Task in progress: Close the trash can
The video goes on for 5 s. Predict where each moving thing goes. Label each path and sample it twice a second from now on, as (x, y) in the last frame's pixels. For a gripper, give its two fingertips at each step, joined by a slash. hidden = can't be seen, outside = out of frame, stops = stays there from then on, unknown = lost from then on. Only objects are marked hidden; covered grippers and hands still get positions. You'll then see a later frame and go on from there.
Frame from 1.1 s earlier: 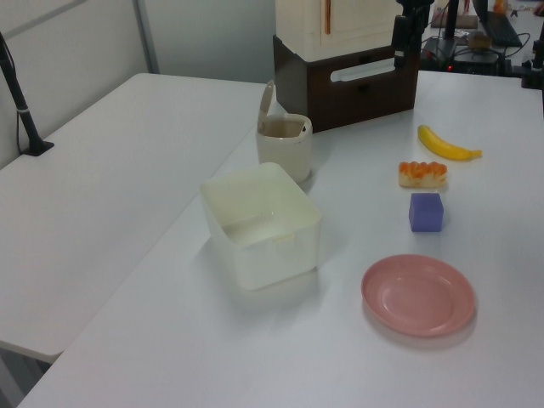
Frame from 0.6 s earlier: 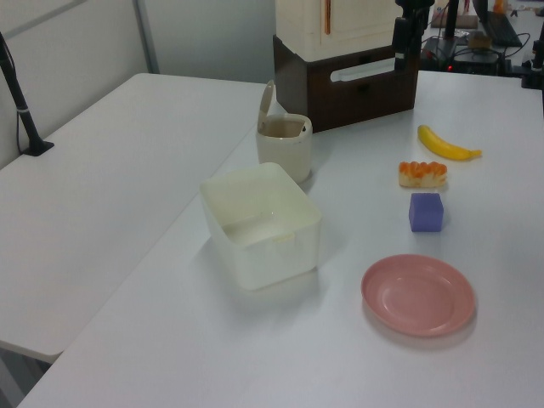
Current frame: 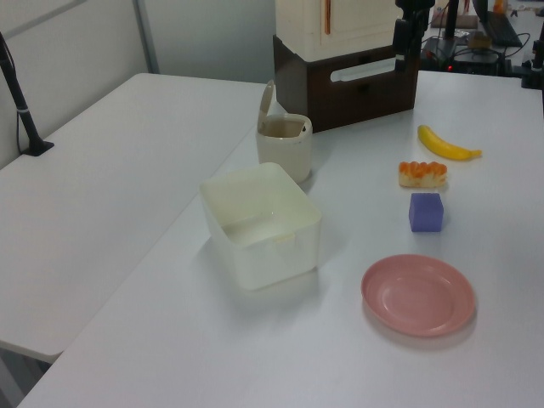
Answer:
gripper: (413, 56)/(399, 71) (413, 57)/(399, 71) (413, 57)/(399, 71) (413, 57)/(399, 71) (411, 62)/(401, 76) (352, 94)/(351, 96) (311, 85)/(311, 85) (287, 79)/(287, 79) (260, 68)/(260, 68) (264, 70)/(264, 70) (267, 84)/(267, 84)

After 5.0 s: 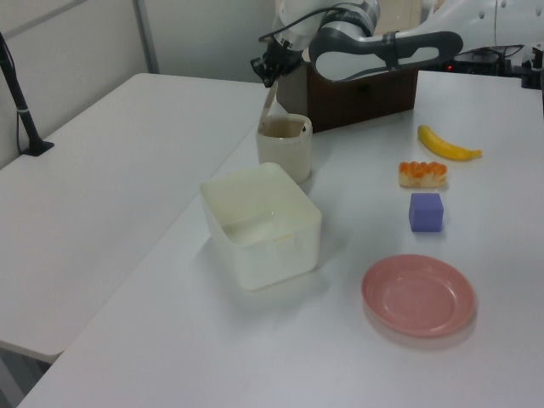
cream trash can lid: (269, 105) (277, 115) (282, 125) stops
gripper: (267, 83)/(267, 83) (284, 100)/(284, 100) (293, 119)/(293, 119) (297, 126)/(297, 126) (298, 124)/(298, 125) (299, 78)/(299, 78) (357, 67)/(357, 67) (387, 65)/(386, 65) (397, 66)/(395, 68) (405, 59)/(392, 69) (410, 55)/(397, 67)

